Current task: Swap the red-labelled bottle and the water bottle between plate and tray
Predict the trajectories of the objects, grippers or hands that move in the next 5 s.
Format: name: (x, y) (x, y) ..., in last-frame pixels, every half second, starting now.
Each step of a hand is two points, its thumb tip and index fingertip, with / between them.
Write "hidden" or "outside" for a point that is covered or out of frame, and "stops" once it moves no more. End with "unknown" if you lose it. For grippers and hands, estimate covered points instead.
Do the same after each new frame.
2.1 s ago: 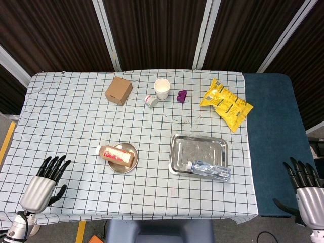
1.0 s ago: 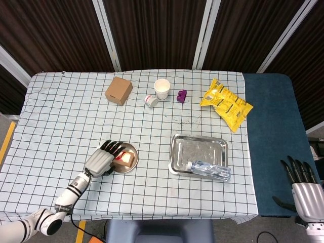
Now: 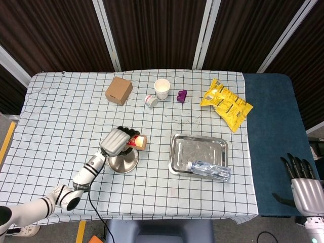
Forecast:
red-labelled bottle: (130, 140) (137, 127) (141, 129) stops
clear water bottle: (210, 170) (210, 170) (210, 170) (210, 170) (210, 170) (209, 170) (206, 168) (176, 173) (145, 186) (142, 181) (141, 174)
left robot hand: (132, 148)/(140, 133) (141, 134)/(148, 117) (142, 139)/(151, 118) (121, 153)/(130, 130) (77, 174)/(82, 149) (66, 179)/(70, 154) (65, 179)/(68, 153) (62, 177)/(65, 151) (56, 176)/(58, 149) (57, 175)/(58, 149) (59, 176)/(61, 150)
right robot hand: (272, 193)/(281, 157) (273, 190)/(282, 155) (265, 193)/(272, 156) (242, 193)/(244, 158) (221, 184)/(218, 153) (207, 178)/(207, 156) (202, 175)/(203, 157) (175, 181)/(173, 162) (145, 194)/(140, 175) (146, 186)/(135, 164) (155, 167)/(147, 143)

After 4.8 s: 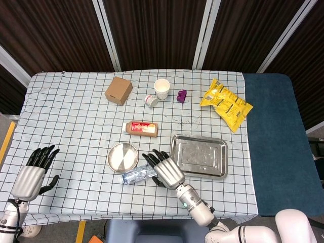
red-labelled bottle: (141, 129) (141, 129) (141, 129) (141, 129) (141, 129) (150, 124) (191, 133) (208, 148) (205, 157) (202, 155) (202, 153)
left robot hand: (58, 175)/(59, 149) (61, 177)/(64, 152) (52, 172)/(52, 146) (50, 170)/(49, 144) (50, 170)/(50, 144) (54, 172)/(55, 147) (62, 176)/(65, 151) (67, 178)/(72, 154) (69, 179)/(74, 155) (72, 181)/(78, 156) (108, 192)/(117, 167)
right robot hand: (152, 177)/(142, 154) (159, 149)/(155, 121) (149, 144)/(146, 119) (146, 139)/(145, 118) (146, 138)/(146, 120) (149, 130)/(151, 112) (191, 140)/(194, 122) (211, 155)/(213, 139) (213, 166)/(215, 143) (221, 172)/(223, 140) (251, 181)/(258, 146)

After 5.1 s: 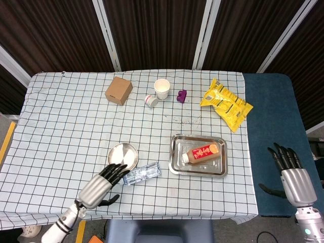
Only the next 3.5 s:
clear water bottle: (141, 174) (141, 174) (141, 172) (143, 165) (123, 156) (120, 156) stops
left robot hand: (119, 195)/(130, 171) (143, 185)/(154, 163) (140, 181)/(149, 160) (142, 173)/(148, 154) (122, 164)/(128, 146) (119, 165)/(127, 143) (118, 167)/(126, 144) (103, 168)/(109, 143)
right robot hand: (259, 184)/(268, 148) (263, 186)/(271, 149) (263, 184)/(272, 147) (260, 186)/(267, 149) (258, 188)/(264, 151) (256, 188)/(261, 151) (257, 189)/(263, 152) (259, 191)/(264, 154)

